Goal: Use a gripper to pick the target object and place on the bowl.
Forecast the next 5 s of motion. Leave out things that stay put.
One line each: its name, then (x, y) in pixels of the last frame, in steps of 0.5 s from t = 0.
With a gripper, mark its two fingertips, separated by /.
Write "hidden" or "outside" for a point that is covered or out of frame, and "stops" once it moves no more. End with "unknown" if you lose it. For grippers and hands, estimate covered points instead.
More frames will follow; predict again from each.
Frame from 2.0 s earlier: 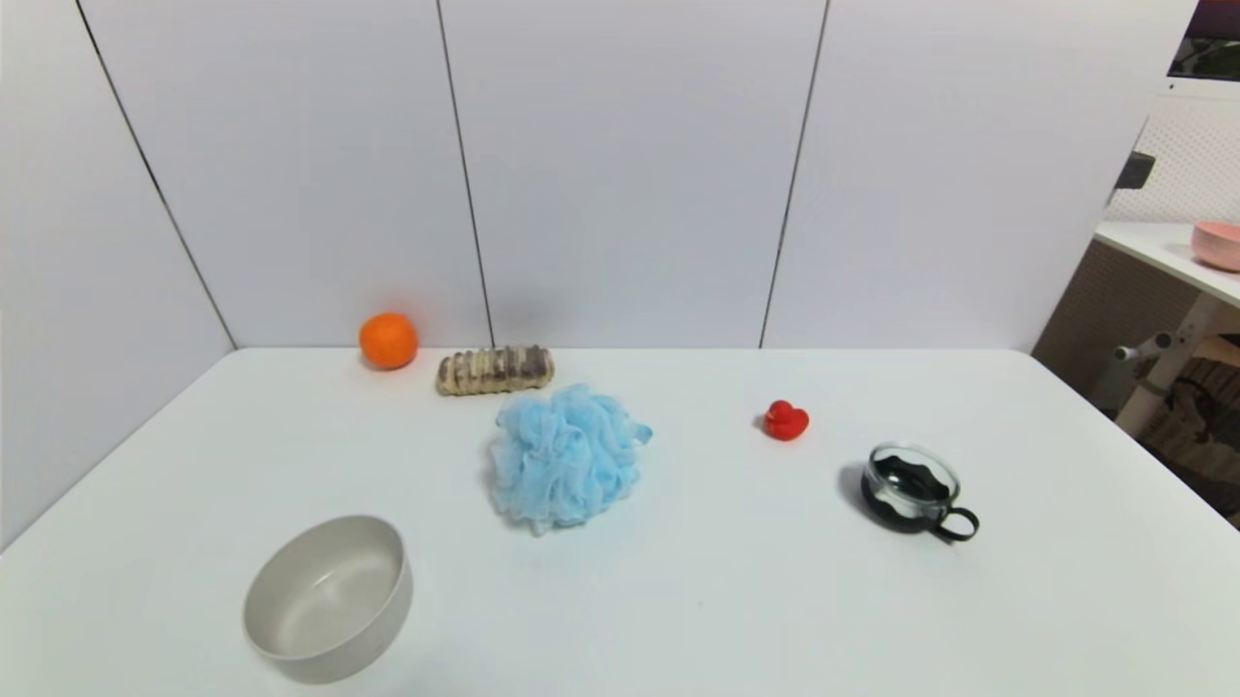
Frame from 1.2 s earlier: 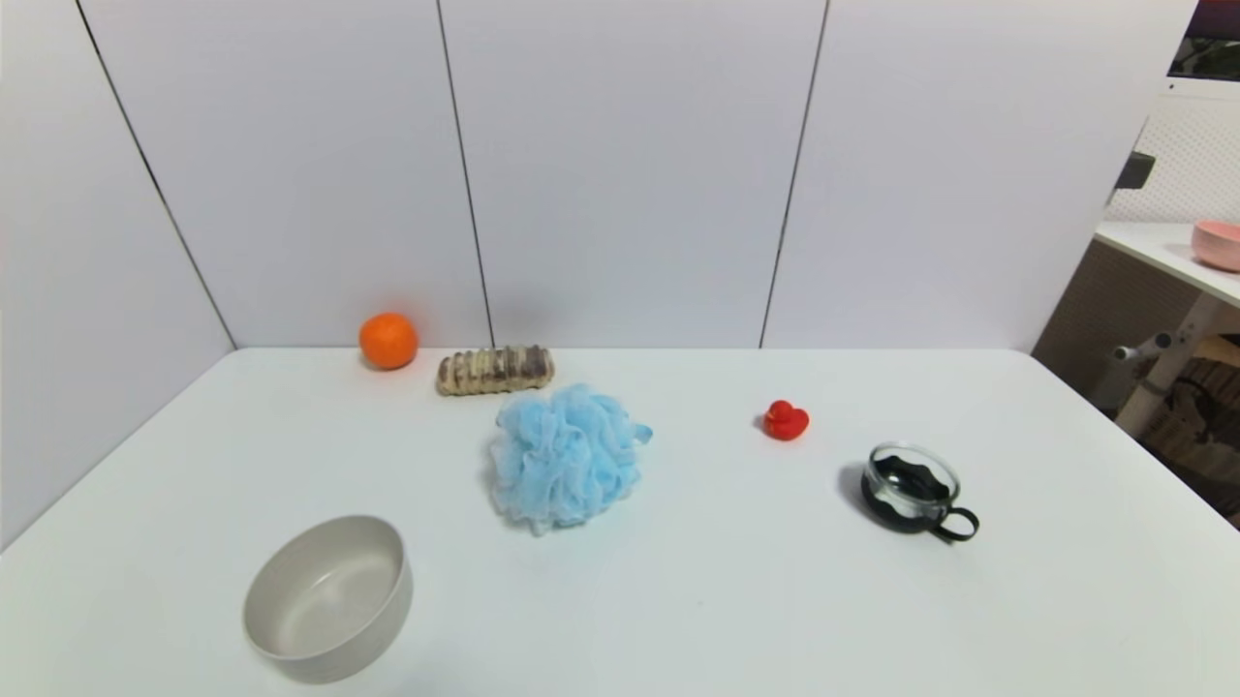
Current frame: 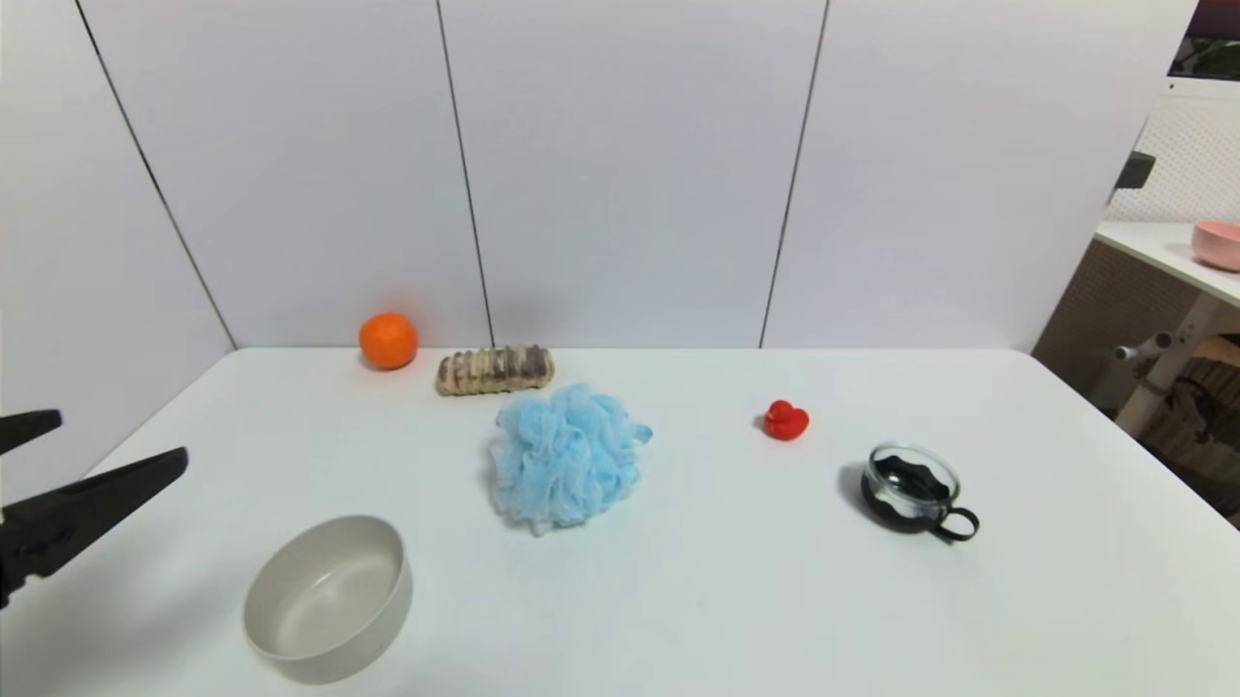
light blue bath pouf: (566, 457) (566, 457) (566, 457) (566, 457) (566, 457) (566, 457) (566, 460) (565, 463) (564, 466) (551, 460) (482, 444)
robot's left gripper: (83, 422)/(199, 468) (356, 349)/(430, 395) (511, 378)/(573, 423) (553, 375)/(613, 420) (554, 389)/(607, 438) (560, 412)/(609, 462) (561, 431)/(608, 481) (565, 438)/(613, 488) (576, 454)/(597, 476) (571, 448)/(586, 464) (504, 418)/(518, 434)

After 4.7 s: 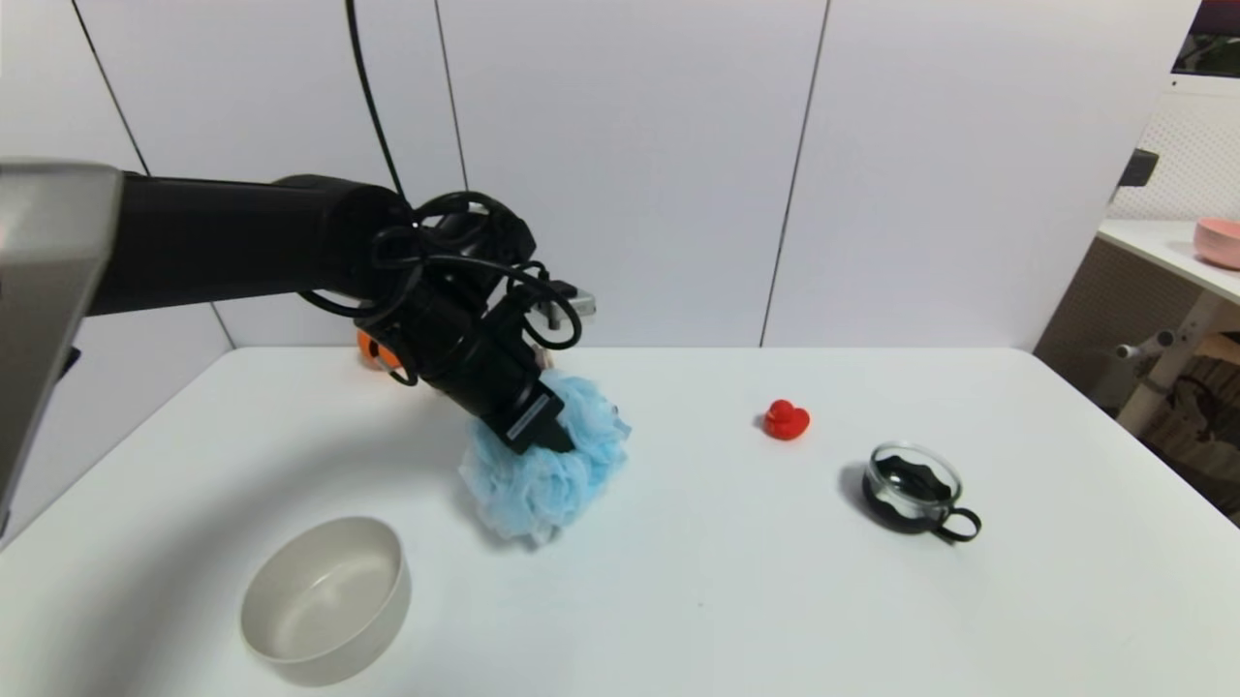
light blue bath pouf: (544, 457) (450, 437) (328, 499) (297, 533) (299, 545) (303, 542) (316, 547) stops
robot's left gripper: (558, 439)/(573, 455) (467, 414)/(481, 430) (342, 461)/(357, 480) (317, 510)/(332, 530) (323, 515)/(337, 533) (327, 512)/(345, 534) (313, 495)/(356, 544) (276, 446)/(332, 511) (165, 413)/(238, 492) (28, 467)/(129, 550) outside

